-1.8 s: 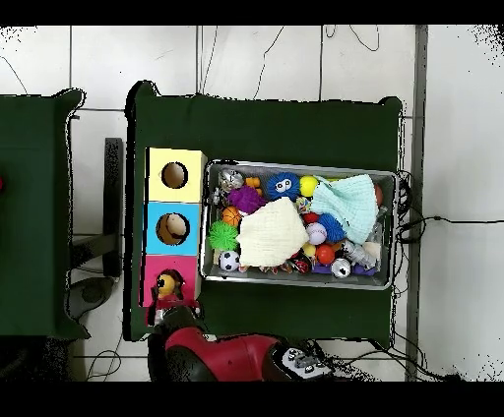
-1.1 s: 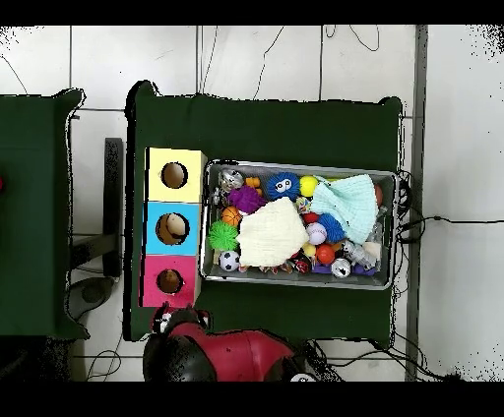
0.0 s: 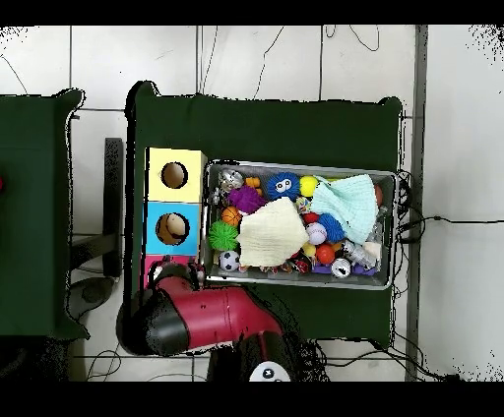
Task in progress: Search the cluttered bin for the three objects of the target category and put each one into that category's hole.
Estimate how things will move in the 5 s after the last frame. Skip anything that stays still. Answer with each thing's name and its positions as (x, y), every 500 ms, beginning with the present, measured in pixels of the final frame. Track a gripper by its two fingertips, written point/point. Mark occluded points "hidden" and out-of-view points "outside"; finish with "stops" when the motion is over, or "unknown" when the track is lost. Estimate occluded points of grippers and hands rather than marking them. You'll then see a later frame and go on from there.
gripper: (174, 259)/(191, 260) (198, 241)/(214, 243) (210, 242)/(225, 244) (215, 245)/(230, 247) (220, 241)/(235, 243) (224, 234)/(238, 236) (224, 219)/(238, 221) (228, 209)/(242, 210) (232, 213)/(246, 215) (227, 211)/(241, 213) (228, 212)/(242, 213)

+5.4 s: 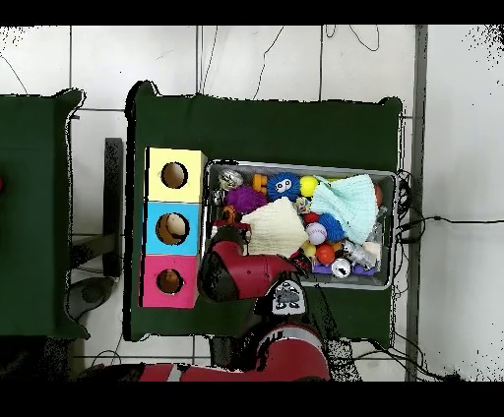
small orange basketball: (229, 215) (229, 215) (234, 220) (237, 231) (224, 237) (211, 242) (230, 246) (241, 253) stops
gripper: (233, 212)/(238, 213) (233, 212)/(238, 212) (236, 217)/(241, 218) (243, 230)/(248, 231) (230, 233)/(236, 235) (208, 239)/(213, 240) (231, 244)/(236, 246) (240, 250)/(250, 252) (242, 251)/(257, 255) (266, 249)/(281, 254) (287, 246)/(302, 251)

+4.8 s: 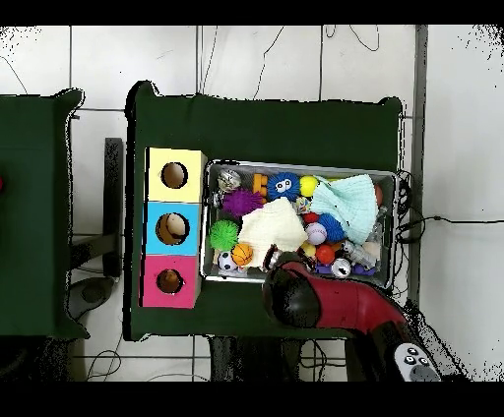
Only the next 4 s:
gripper: (283, 247)/(298, 252) (293, 240)/(307, 245) (297, 231)/(311, 235) (302, 222)/(316, 226) (310, 212)/(325, 215) (321, 198)/(336, 199) (336, 181)/(352, 182) (343, 189)/(358, 190) (343, 204)/(358, 203)

